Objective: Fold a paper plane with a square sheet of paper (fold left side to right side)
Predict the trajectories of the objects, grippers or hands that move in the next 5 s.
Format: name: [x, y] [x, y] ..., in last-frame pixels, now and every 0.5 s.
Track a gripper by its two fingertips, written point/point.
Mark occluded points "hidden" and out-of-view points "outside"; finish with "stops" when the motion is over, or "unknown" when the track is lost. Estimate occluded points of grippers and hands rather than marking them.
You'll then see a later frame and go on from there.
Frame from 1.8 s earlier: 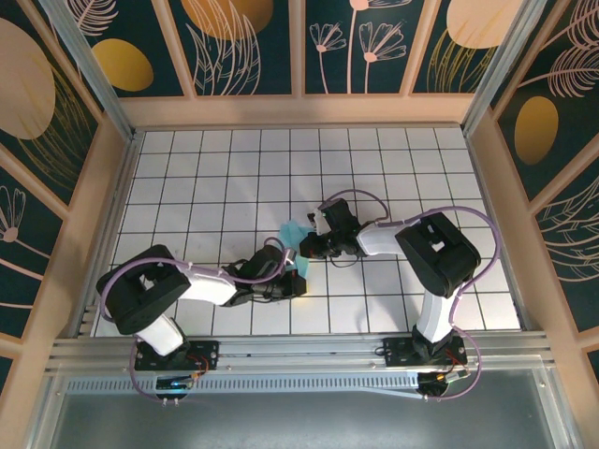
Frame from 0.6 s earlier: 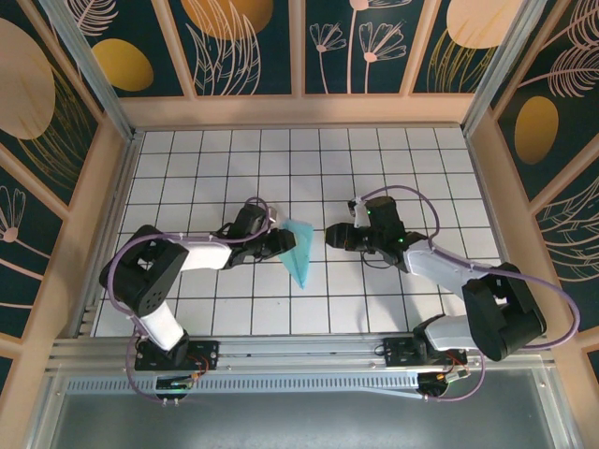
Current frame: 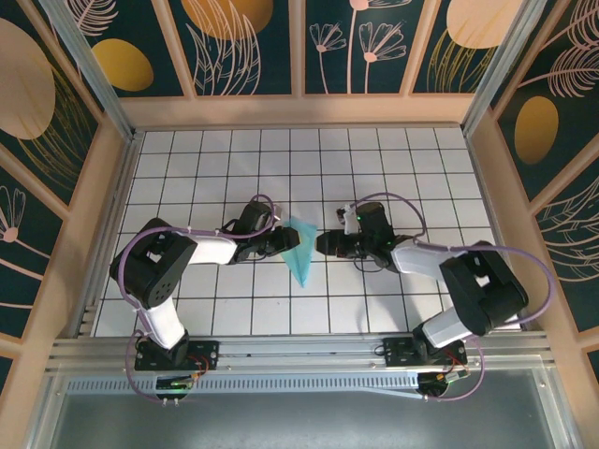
light blue folded paper: [299, 246] [298, 246] [312, 214] [300, 211] [301, 211] [301, 210] [301, 209] [301, 208] [302, 205] [317, 214] [329, 230]
robot's left gripper: [291, 244]/[298, 241] [284, 230]/[293, 227] [274, 207]/[287, 204] [289, 200]/[297, 200] [299, 202]/[302, 202] [299, 200]/[299, 200] [298, 198]/[298, 198] [299, 199]/[299, 199] [294, 198]/[297, 198] [235, 191]/[254, 188] [184, 203]/[207, 193]
robot's right gripper: [315, 245]/[325, 246] [303, 243]/[307, 244] [318, 213]/[318, 213] [314, 211]/[314, 211] [313, 213]/[313, 213] [315, 212]/[316, 211] [327, 225]/[335, 223] [310, 226]/[313, 226] [311, 217]/[311, 217] [318, 195]/[318, 195] [334, 224]/[334, 224]

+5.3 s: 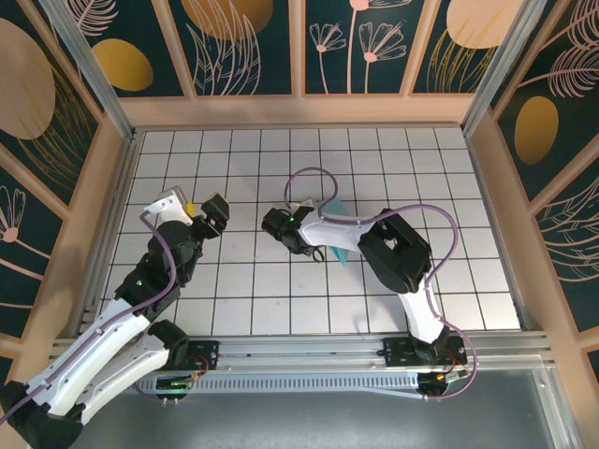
light blue folded paper: [328, 230] [328, 230] [328, 230] [328, 230] [324, 231] [311, 237] [313, 246] [316, 252] [316, 254] [319, 253] [323, 250]
robot's left gripper: [191, 204]/[216, 195] [223, 204]/[248, 197] [266, 217]/[286, 209] [301, 224]/[316, 217] [312, 220]/[314, 219] [300, 224]/[300, 224] [302, 237]/[302, 237] [304, 239]/[304, 239] [301, 240]/[304, 240] [287, 231]/[297, 234] [316, 256]/[330, 265]
robot's right gripper: [323, 233]/[332, 229] [322, 214]/[347, 213] [370, 221]/[390, 232] [377, 225]/[394, 238] [375, 224]/[391, 234] [349, 235]/[363, 237] [323, 247]/[333, 244] [319, 243]/[325, 240] [324, 236]/[324, 236] [331, 232]/[331, 232] [336, 233]/[336, 233]

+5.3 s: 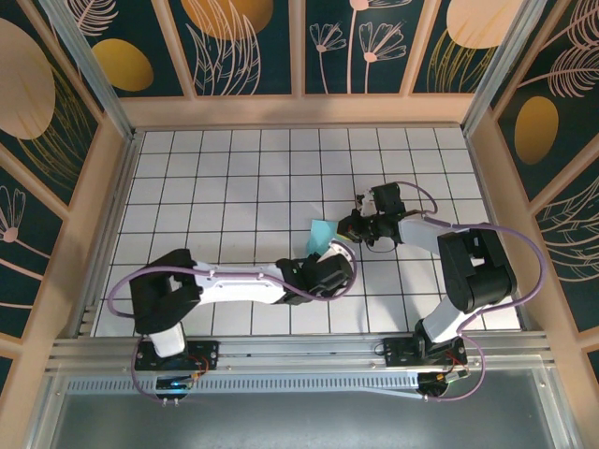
light blue folded paper: [325, 249] [325, 249] [325, 249] [326, 250] [328, 251] [329, 250] [329, 249] [326, 247] [332, 244] [337, 245] [339, 244]
robot's left gripper: [323, 263]/[338, 274] [316, 260]/[330, 272] [314, 260]/[323, 268] [318, 263]/[322, 266] [323, 267]/[323, 267] [323, 268]/[323, 268] [326, 262]/[326, 262] [324, 262]/[324, 262] [333, 256]/[333, 256] [337, 257]/[337, 257] [339, 256]/[339, 256]
robot's right gripper: [336, 233]/[336, 233] [336, 233]/[336, 233] [336, 233]/[336, 234] [336, 234]/[336, 234] [337, 234]/[337, 234] [357, 216]/[368, 223] [373, 215]/[387, 223] [369, 226]/[384, 234] [359, 230]/[372, 237] [347, 231]/[359, 238] [343, 234]/[353, 240]

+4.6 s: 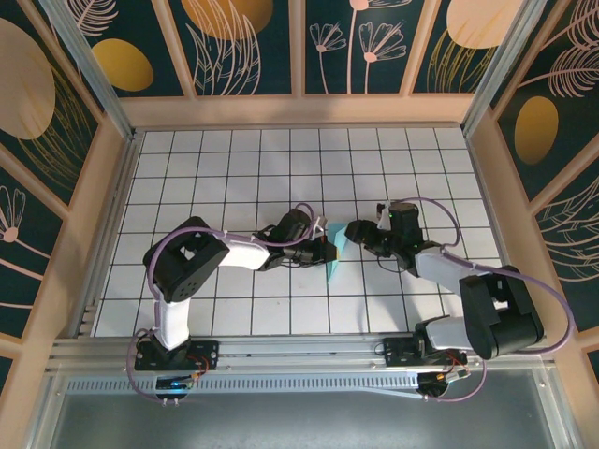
robot's right gripper: [346, 231]/[358, 238] [343, 234]/[353, 240] [342, 236]/[351, 242] [338, 236]/[347, 241] stops

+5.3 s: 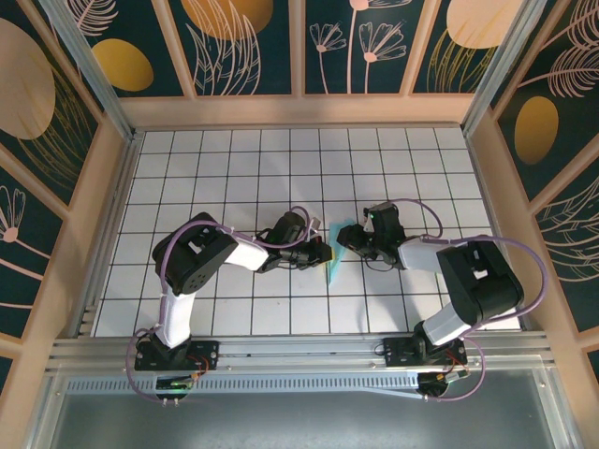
robot's left gripper: [333, 257]/[333, 257] [333, 257]/[333, 257] [333, 257]/[333, 257] [333, 257]/[333, 257] [332, 256]/[335, 255] [325, 247]/[325, 246] [338, 259]/[338, 259] [336, 265]/[336, 265] stops

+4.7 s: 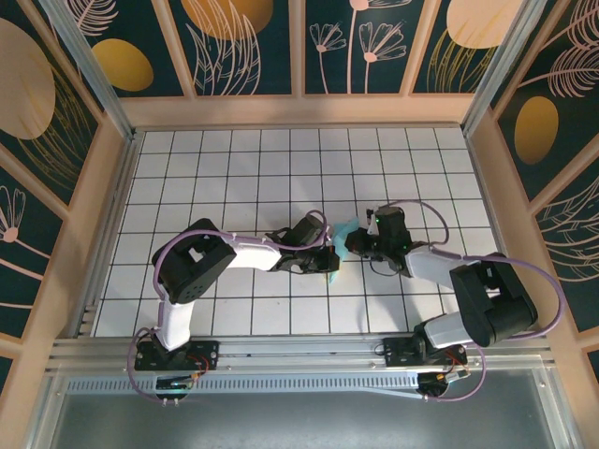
robot's right gripper: [346, 242]/[346, 242] [344, 247]/[344, 247] [344, 243]/[345, 243] [356, 233]/[356, 233] [367, 214]/[367, 214] [351, 234]/[351, 234] [341, 252]/[341, 252] stops

